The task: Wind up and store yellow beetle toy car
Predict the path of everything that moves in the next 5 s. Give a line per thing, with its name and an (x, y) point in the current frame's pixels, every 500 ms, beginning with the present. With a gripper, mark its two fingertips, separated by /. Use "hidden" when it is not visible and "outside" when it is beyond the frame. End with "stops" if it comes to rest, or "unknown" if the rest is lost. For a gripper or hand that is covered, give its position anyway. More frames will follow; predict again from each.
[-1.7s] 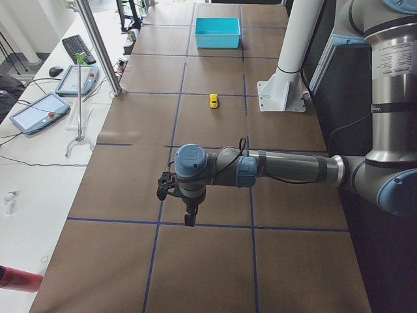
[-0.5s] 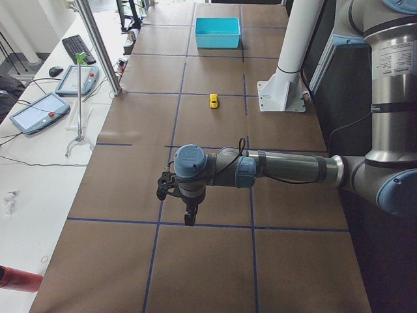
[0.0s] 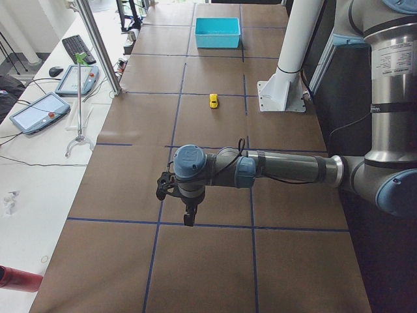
robot's left gripper: (192, 221)/(197, 198) (190, 220)/(195, 197) (188, 216)/(193, 193) (188, 197)/(196, 175) (184, 156)/(195, 140) (183, 120)/(198, 109) (197, 102)/(213, 95) (212, 94)/(228, 90) (217, 91)/(232, 89) (214, 93)/(229, 92) (211, 93)/(225, 92)

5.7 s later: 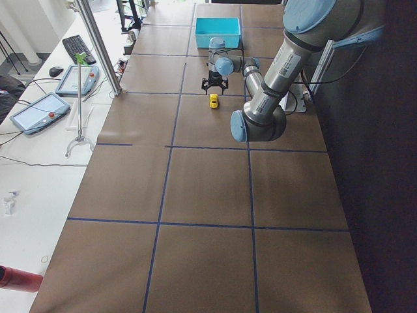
yellow beetle toy car: (214, 100) (214, 100) (214, 100) (214, 100) (214, 100) (214, 100) (212, 99) (209, 97) (206, 97) (206, 100) (205, 106)
robot's left gripper: (207, 94)/(221, 94) (205, 95)/(220, 95) (207, 96)/(221, 95) (208, 96)/(221, 96) (209, 96)/(221, 96) (211, 97)/(219, 97) (208, 94)/(216, 94) (205, 92)/(213, 92) (203, 91)/(211, 92) (203, 95)/(211, 96) (202, 99)/(209, 100)

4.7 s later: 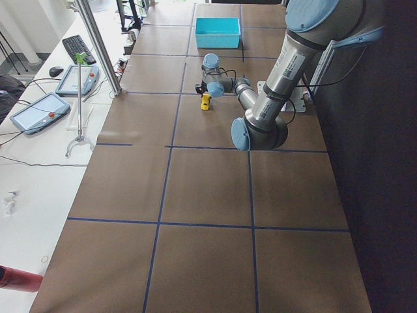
yellow beetle toy car: (206, 102) (205, 108) (203, 113) hidden hidden hidden (211, 53) stops
robot's left gripper: (203, 96)/(211, 97) (201, 101)/(209, 102) (200, 111)/(208, 111) (198, 120)/(207, 121) (193, 121)/(208, 122) (191, 121)/(207, 121) (184, 119)/(200, 117) (186, 119)/(202, 114) (183, 126)/(200, 118) (170, 161)/(183, 147) (173, 205)/(179, 185)
robot's right gripper: (211, 3)/outside (211, 3)/outside (211, 3)/outside (211, 3)/outside (211, 3)/outside (211, 3)/outside (211, 3)/outside (211, 3)/outside (211, 3)/outside (210, 3)/outside (207, 8)/(203, 2)

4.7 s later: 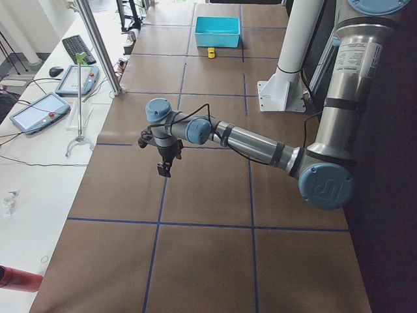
yellow beetle toy car: (211, 53) (211, 53) (211, 53) (211, 53) (211, 53) (211, 53) (211, 53) (211, 53) (210, 52) (209, 50) (211, 40)
robot's left gripper: (170, 176)/(180, 159) (177, 217)/(181, 196) (187, 233)/(191, 210) (195, 232)/(200, 208) (198, 230)/(202, 206) stops
robot's right gripper: (209, 4)/outside (206, 12)/(201, 7) (211, 27)/(202, 23) (219, 41)/(207, 38) (220, 48)/(208, 46) (219, 49)/(207, 47) (218, 49)/(206, 48) (217, 51)/(206, 50) (215, 52)/(207, 52) (213, 50)/(207, 50) (213, 30)/(207, 29)

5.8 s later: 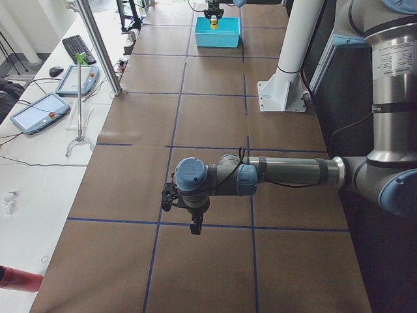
yellow beetle toy car: (214, 23) (213, 27) (213, 30) (213, 31) stops
robot's right gripper: (216, 24)/(210, 24) (216, 29)/(210, 29) (215, 33)/(210, 33) (216, 35)/(211, 35) (217, 36)/(211, 36) (217, 36)/(211, 37) (219, 35)/(208, 35) (218, 23)/(206, 23) (214, 6)/(204, 4) outside outside

